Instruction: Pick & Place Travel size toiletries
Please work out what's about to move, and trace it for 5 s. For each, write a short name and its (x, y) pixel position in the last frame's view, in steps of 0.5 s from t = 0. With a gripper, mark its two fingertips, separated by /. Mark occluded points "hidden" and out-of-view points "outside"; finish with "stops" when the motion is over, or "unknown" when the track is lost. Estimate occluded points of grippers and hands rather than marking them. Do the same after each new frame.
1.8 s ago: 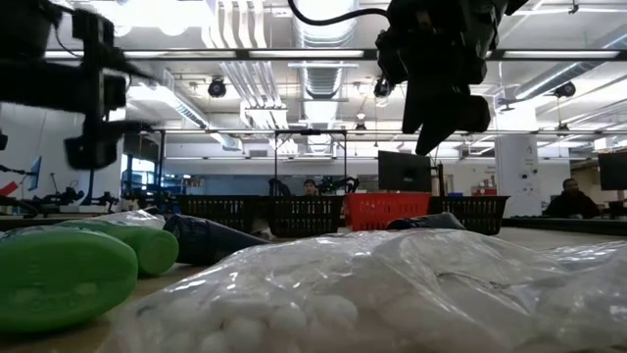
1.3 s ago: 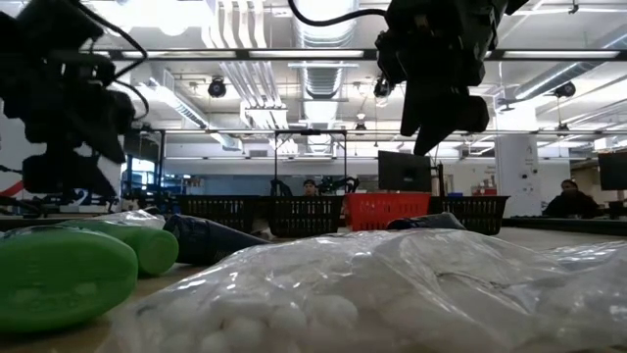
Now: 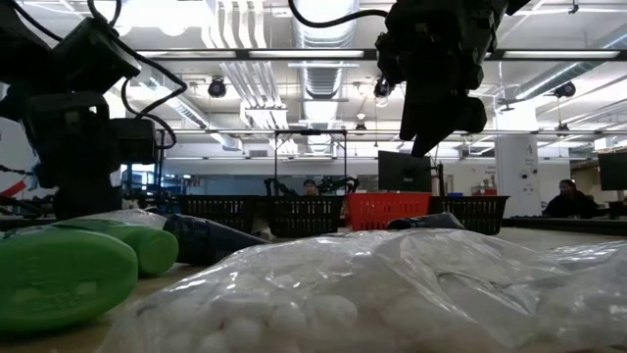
clear vanity pack bag: (122, 227) (157, 190) (213, 107) (228, 172) (243, 177) (244, 183) (239, 184) (242, 193) (240, 199) stops
robot's left gripper: (119, 231)/(117, 218) (163, 150)/(163, 149) (219, 86)/(219, 86) (236, 151)/(236, 151) (250, 155)/(250, 155) (246, 162)/(246, 162) (241, 164)/(241, 164) (250, 172)/(250, 172) (251, 164)/(247, 172) (246, 127)/(244, 119) (127, 138)/(101, 114)
robot's right gripper: (405, 139)/(415, 154) (405, 140)/(415, 155) (393, 144)/(404, 153) (405, 103)/(416, 112) (426, 123)/(439, 133) (422, 122)/(434, 131) (423, 124)/(434, 131) (425, 127)/(438, 136) (428, 132)/(441, 140) (430, 133)/(442, 141) (436, 126)/(449, 141)

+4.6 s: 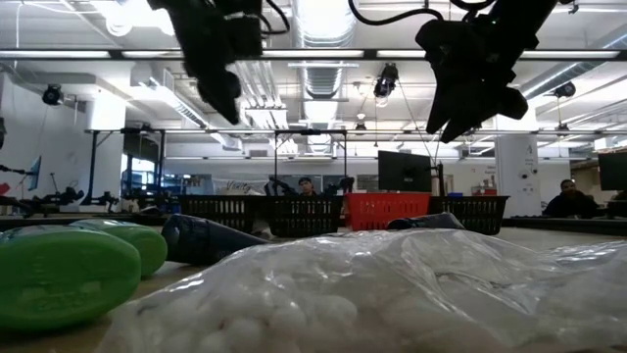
clear vanity pack bag: hidden hidden hidden hidden hidden hidden (4, 229) (0, 243) (0, 243) (0, 243) hidden
robot's left gripper: (232, 118)/(227, 106) (96, 141)/(62, 109) (16, 219)/outside outside outside outside outside (95, 50)/(95, 50) (44, 139)/(30, 111) (52, 186)/(50, 181) outside
robot's right gripper: (430, 133)/(442, 141) (439, 123)/(453, 141) (430, 129)/(447, 150) (437, 127)/(456, 153) (451, 123)/(470, 151) (489, 117)/(512, 151) (489, 112)/(510, 145) (405, 37)/(424, 86) (391, 59)/(411, 102) (428, 125)/(456, 157) (444, 125)/(458, 157)

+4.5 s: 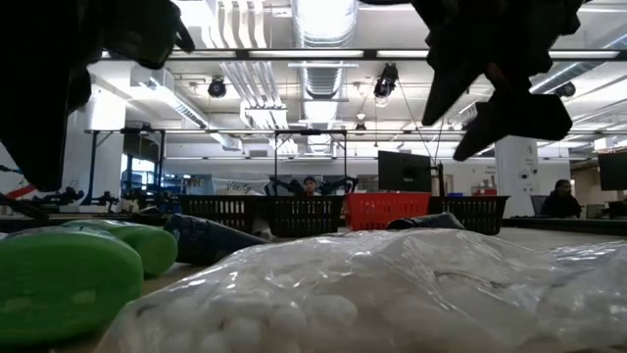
clear vanity pack bag: (0, 243) hidden hidden hidden (81, 29) hidden hidden (231, 0) hidden hidden hidden
robot's left gripper: (52, 186)/(50, 181) outside outside outside (112, 73)/(112, 72) outside outside outside outside outside outside
robot's right gripper: (428, 125)/(456, 157) (444, 125)/(458, 157) (450, 126)/(459, 155) (447, 126)/(457, 157) (423, 104)/(432, 136) outside outside outside outside outside outside

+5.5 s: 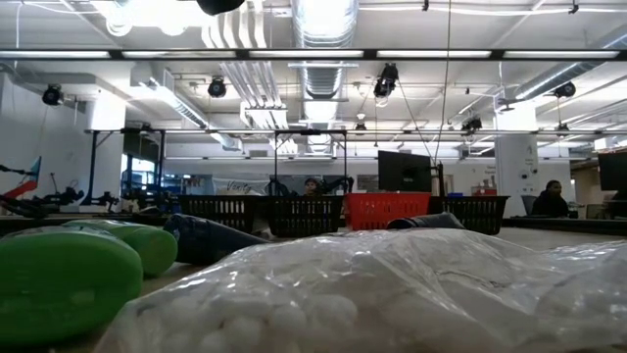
clear vanity pack bag: hidden hidden (320, 14) (323, 46) (325, 79) (320, 97) (316, 98) (306, 93) (303, 93) (294, 99) (268, 109)
robot's left gripper: outside outside outside (273, 31)/outside (291, 74)/(307, 25) (277, 68)/(295, 35) (274, 76)/(289, 55) (281, 67)/(294, 44) (287, 83)/(301, 65) (289, 86)/(297, 71) (272, 96)/(272, 95)
robot's right gripper: outside outside (359, 7)/(359, 7) (372, 57)/(372, 57) (348, 71)/(348, 72) (361, 79)/(361, 79) (357, 77)/(357, 77) (351, 79)/(351, 79) (343, 72)/(343, 72) (335, 69)/(335, 69) (327, 57)/(327, 59)

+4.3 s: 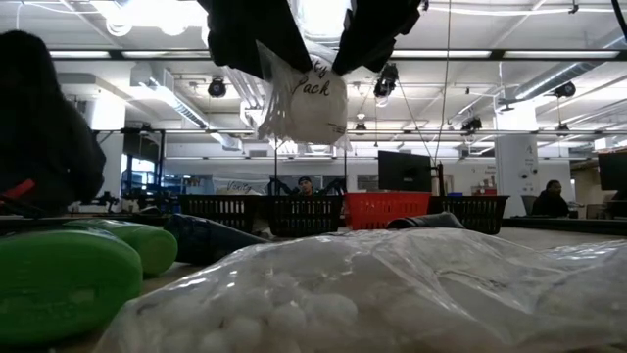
clear vanity pack bag: (304, 95) (278, 105) (253, 115) (244, 131) (245, 152) (246, 173) (234, 191) (236, 192) stops
robot's left gripper: (291, 85)/(303, 66) (276, 93)/(277, 91) (255, 108)/(255, 107) (217, 84)/(217, 84) (233, 122)/(234, 122) (237, 165)/(238, 165) (232, 181)/(232, 181) (228, 179)/(230, 180) (220, 173)/(222, 176) (214, 162)/(218, 171) (238, 129)/(243, 128)
robot's right gripper: (337, 71)/(337, 71) (330, 65)/(330, 65) (335, 34)/(334, 47) (422, 37)/(422, 49) (444, 52)/(444, 64) (426, 53)/(433, 68) (417, 46)/(424, 60) stops

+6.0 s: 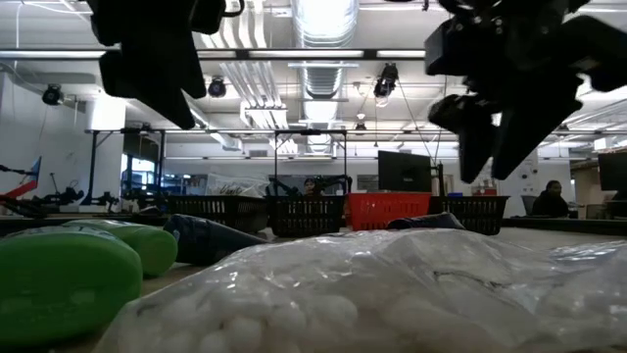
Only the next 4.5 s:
dark blue toiletry tube: (427, 227) (427, 227) (420, 227) (386, 215) (351, 144) (334, 117) (325, 110) stops
robot's left gripper: (190, 119)/(200, 90) (178, 121)/(188, 93) (176, 127)/(183, 103) (182, 125)/(190, 102) (232, 96)/(235, 85) (280, 100)/(288, 92) (286, 107)/(296, 101) (287, 117)/(296, 114) (290, 115)/(298, 112) (293, 111)/(304, 106)
robot's right gripper: (495, 177)/(467, 181) (475, 224)/(436, 222) (474, 248)/(455, 248) (443, 225)/(443, 225) (398, 166)/(398, 166) (377, 142)/(377, 142) (365, 135)/(365, 135) stops

